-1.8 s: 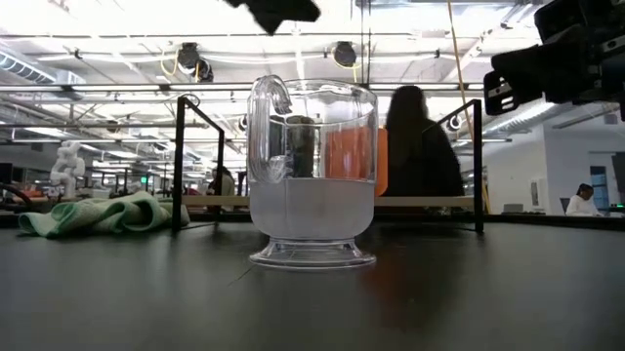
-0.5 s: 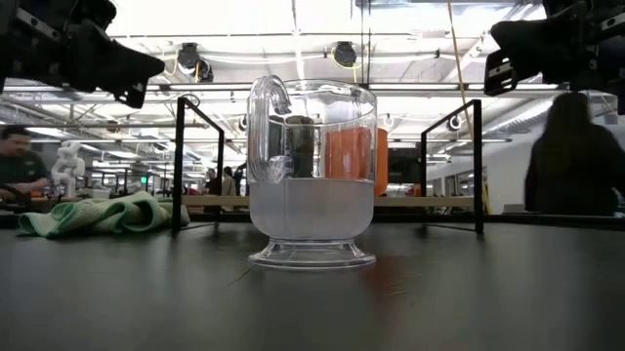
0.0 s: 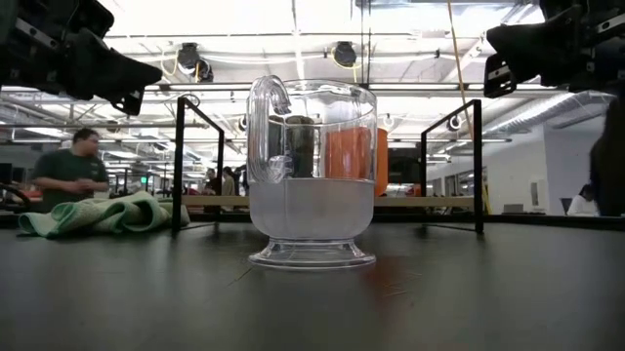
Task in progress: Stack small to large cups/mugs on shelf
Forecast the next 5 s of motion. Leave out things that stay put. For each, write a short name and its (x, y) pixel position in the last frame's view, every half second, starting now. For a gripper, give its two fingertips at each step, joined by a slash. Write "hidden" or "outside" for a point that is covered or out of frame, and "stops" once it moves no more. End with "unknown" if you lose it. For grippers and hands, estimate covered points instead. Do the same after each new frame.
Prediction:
clear glass footed mug: (312, 174) (312, 174) (312, 174) (312, 174) (312, 174) (312, 174) (312, 174) (318, 174) (327, 174) (336, 174) (348, 139)
left gripper: (161, 71)/(160, 77) (160, 73)/(159, 79) (159, 85)/(158, 91) (160, 88)/(159, 94) (160, 88)/(159, 94) (160, 91)/(159, 97) (159, 93)/(158, 98) (159, 94)/(158, 100) stops
right gripper: (486, 32)/(487, 38) (478, 10)/(479, 17) outside outside (317, 0)/(316, 20) (320, 31)/(312, 58) (326, 71)/(312, 101) (325, 99)/(313, 124) (325, 118)/(313, 136) (324, 137)/(313, 148) (327, 122)/(318, 126)

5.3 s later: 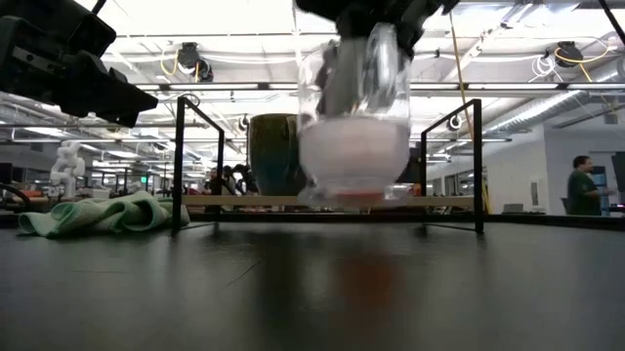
clear glass footed mug: (355, 119) (397, 88) (435, 68) (459, 96) (473, 114) (452, 105) (440, 128) (429, 145) (417, 162) (413, 167) (409, 167)
right gripper: (329, 113)/(320, 112) (375, 81)/(366, 78) (416, 60)/(408, 56) (443, 85)/(435, 81) (460, 102)/(452, 98) (441, 92)/(435, 90) (428, 113)/(422, 111) (417, 129)/(412, 127) (406, 146)/(401, 144) (403, 151)/(398, 149) (400, 149)/(395, 147)

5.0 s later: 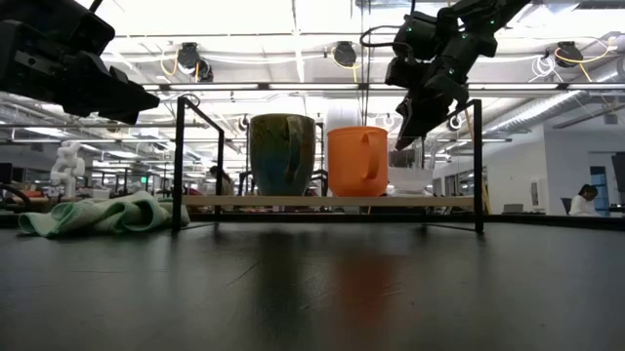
right gripper: (400, 149)/(395, 147) (394, 139)/(390, 137) (397, 141)/(393, 139) (402, 149)/(397, 146) (405, 158)/(400, 154) (400, 154)/(395, 151) (399, 152)/(394, 150) (399, 124)/(395, 121) (419, 86)/(416, 82) (445, 79)/(442, 77) (464, 89)/(464, 90)

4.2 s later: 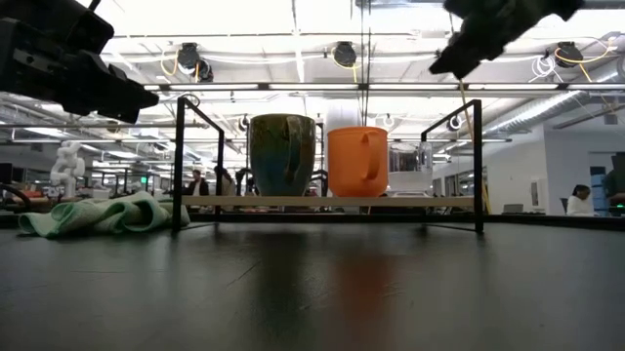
left gripper: (158, 96)/(157, 101) (153, 96)/(152, 102) (148, 96)/(147, 102) (144, 96)/(144, 104) (139, 95)/(145, 109) (137, 93)/(147, 112) (151, 88)/(156, 102) (165, 84)/(165, 92) (158, 88)/(157, 94) (151, 96)/(150, 101) (147, 97)/(146, 103)
right gripper: (433, 73)/(430, 69) (452, 83)/(451, 82) (472, 93)/(472, 96) (488, 102)/(489, 107) (484, 104)/(485, 110) (481, 103)/(482, 109) (480, 89)/(481, 95) (479, 75)/(480, 81) stops

